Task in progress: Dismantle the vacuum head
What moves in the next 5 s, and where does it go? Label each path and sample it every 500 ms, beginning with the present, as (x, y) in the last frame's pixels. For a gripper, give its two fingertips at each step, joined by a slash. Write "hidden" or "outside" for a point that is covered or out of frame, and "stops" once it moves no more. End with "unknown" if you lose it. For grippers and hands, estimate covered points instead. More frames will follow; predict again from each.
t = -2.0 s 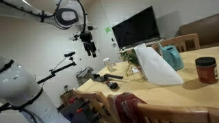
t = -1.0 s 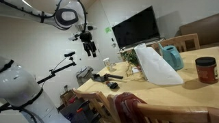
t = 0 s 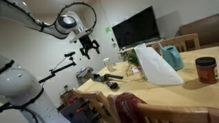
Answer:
gripper: (99, 54)/(90, 59) (100, 57)/(95, 60) (99, 59)/(99, 59) (99, 59)/(99, 59) (99, 58)/(99, 58) (103, 59)/(102, 59) (103, 59)/(103, 59) (104, 60)/(104, 60) (105, 65)/(105, 65) (106, 66)/(106, 66) (106, 68)/(106, 68)

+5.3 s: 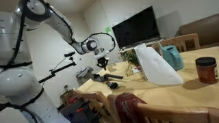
gripper: (106, 70)/(106, 70) (107, 71)/(107, 71) (107, 72)/(107, 72) (107, 72)/(107, 72) (107, 73)/(107, 73) (108, 74)/(108, 74) stops

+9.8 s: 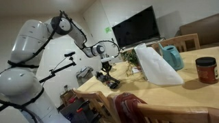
black vacuum crevice nozzle: (114, 80) (115, 80) (115, 80) (114, 81) (114, 81) (114, 81) (113, 83) (113, 84) (113, 86) (115, 87) (115, 87)
black vacuum brush attachment: (112, 85) (112, 85) (112, 85) (112, 85) (111, 85) (111, 85) (110, 86) (109, 87) (108, 89) (106, 90) (105, 90)
gripper: (109, 75)/(109, 75) (109, 75)/(109, 75) (109, 75)/(109, 75) (109, 76)/(109, 76) (109, 76)/(109, 76) (109, 76)/(109, 76) (109, 76)/(109, 76) (109, 78)/(109, 78) (108, 80)/(108, 80) (108, 86)/(108, 86) (107, 85)/(107, 85)

